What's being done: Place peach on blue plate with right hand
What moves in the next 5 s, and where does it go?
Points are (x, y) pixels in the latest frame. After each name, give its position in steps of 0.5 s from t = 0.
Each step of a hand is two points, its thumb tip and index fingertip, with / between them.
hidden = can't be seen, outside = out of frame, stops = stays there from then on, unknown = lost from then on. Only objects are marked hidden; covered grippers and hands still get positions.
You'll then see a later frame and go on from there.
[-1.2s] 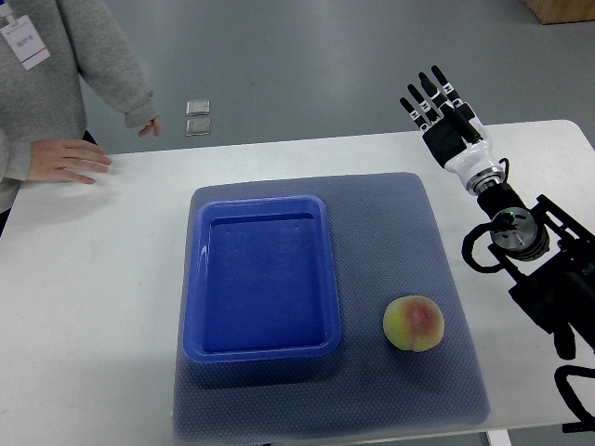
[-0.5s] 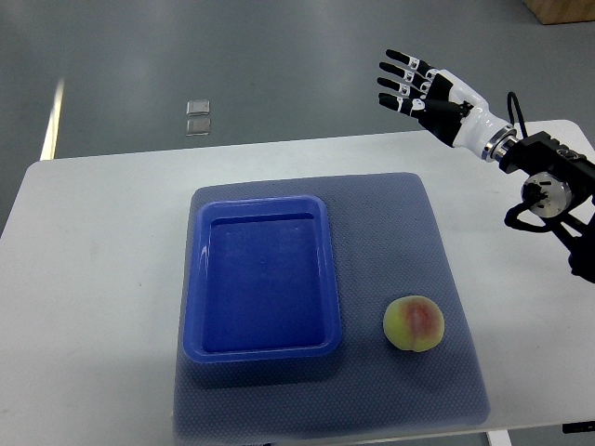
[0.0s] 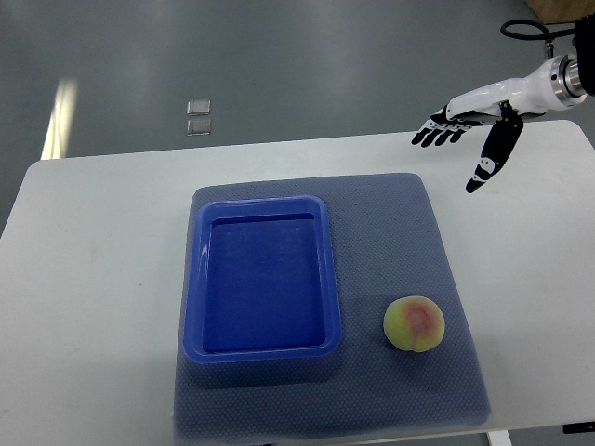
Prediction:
yellow-red peach: (413, 323) (413, 323) (413, 323) (413, 323) (413, 323) (413, 306) (421, 207) (409, 98) (303, 158) (237, 235) (246, 263)
black-and-white robot hand: (469, 190)/(414, 142) (487, 272)/(417, 227) (453, 308)/(395, 257) (446, 338)/(393, 284) (435, 346)/(386, 291) (425, 333)/(383, 281) (430, 233)/(390, 184) (419, 128)/(374, 73) (312, 183)/(273, 138) (245, 257)/(212, 219) (254, 283)/(222, 247)

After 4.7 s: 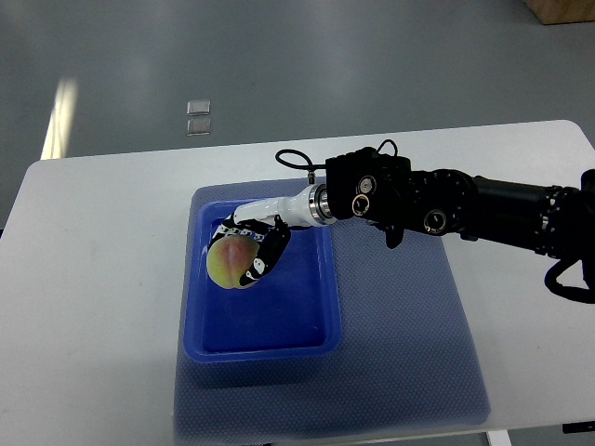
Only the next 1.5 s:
yellow-red peach: (234, 262) (255, 264) stops
black-and-white robot hand: (242, 282)/(209, 245) (262, 283)/(231, 249) (272, 226)/(233, 172) (373, 44)/(345, 2)

